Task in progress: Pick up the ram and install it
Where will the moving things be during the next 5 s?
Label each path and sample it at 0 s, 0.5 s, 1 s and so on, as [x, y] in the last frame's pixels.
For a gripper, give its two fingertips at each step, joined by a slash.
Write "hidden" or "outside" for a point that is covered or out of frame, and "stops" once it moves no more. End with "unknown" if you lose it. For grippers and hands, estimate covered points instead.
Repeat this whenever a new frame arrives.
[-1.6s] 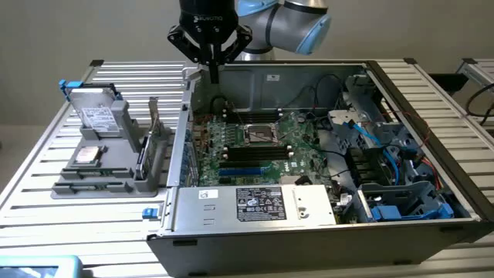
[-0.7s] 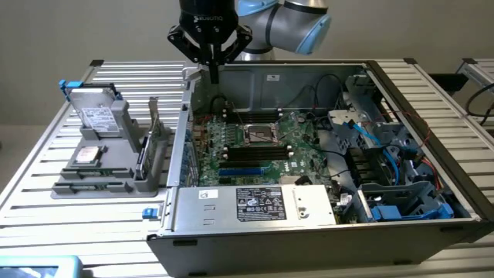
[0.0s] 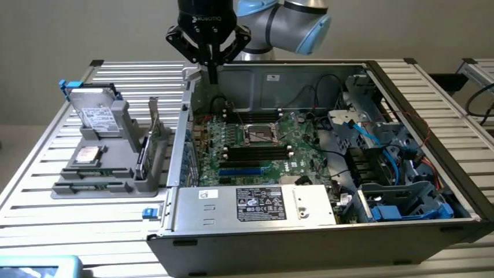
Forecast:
gripper: [213, 81]/[213, 81] [208, 83]/[208, 83] [199, 85]/[198, 85] [190, 88]/[189, 88] [180, 90]/[180, 90] [169, 94]/[169, 94] [159, 98]/[159, 98] [152, 103]/[152, 103] [145, 106]/[144, 106] [134, 108]/[134, 108] [125, 110]/[125, 110]

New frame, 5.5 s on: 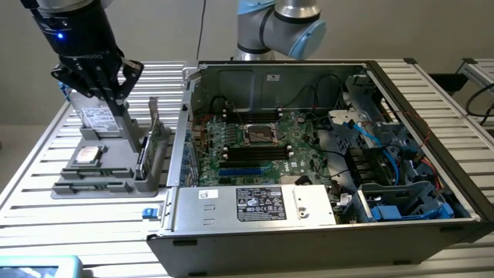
gripper: [119, 113]/[119, 113] [115, 116]/[114, 116] [107, 119]/[106, 119] [97, 120]/[96, 120] [86, 121]/[85, 121] [79, 121]/[78, 121] stops

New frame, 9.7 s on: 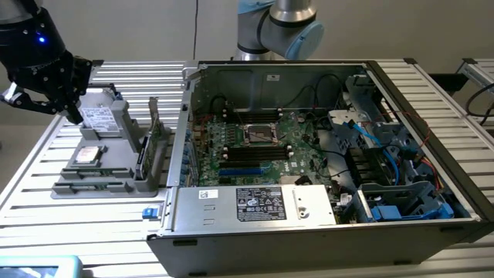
gripper: [76, 121]/[76, 121] [76, 121]/[76, 121] [77, 121]/[76, 122] [77, 122]/[76, 122] [76, 122]/[76, 122] [76, 122]/[76, 122] [76, 122]/[76, 123] [76, 124]/[76, 124] [76, 124]/[74, 128] [78, 122]/[71, 134] [80, 126]/[73, 137]

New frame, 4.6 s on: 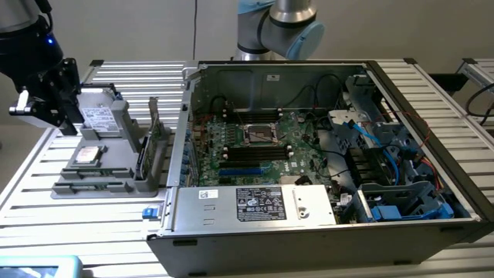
gripper: [78, 123]/[71, 134] [80, 127]/[74, 138] [81, 132]/[75, 143] [83, 137]/[77, 149] [84, 142]/[78, 153] [84, 146]/[79, 158] [86, 150]/[81, 162] [88, 154]/[82, 166] [89, 158]/[84, 170] [91, 162]/[85, 174] [92, 165]/[87, 176]

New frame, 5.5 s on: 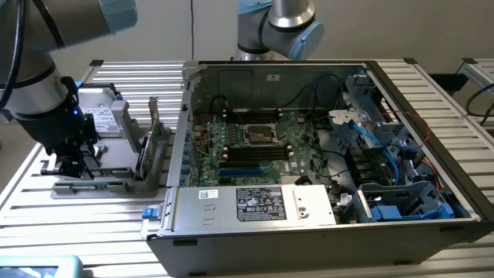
green RAM stick: [92, 187] [92, 187] [92, 187] [92, 187] [92, 187] [92, 187] [92, 187] [92, 187] [90, 185] [86, 181] [81, 174]
gripper: [93, 168]/[88, 179] [95, 170]/[90, 182] [97, 173]/[92, 185] [99, 176]/[94, 187] [99, 177]/[94, 189] [100, 179]/[95, 190] [100, 180]/[96, 191] [101, 180]/[97, 192] [99, 185]/[98, 187] [95, 180]/[94, 181] [90, 173]/[89, 174]

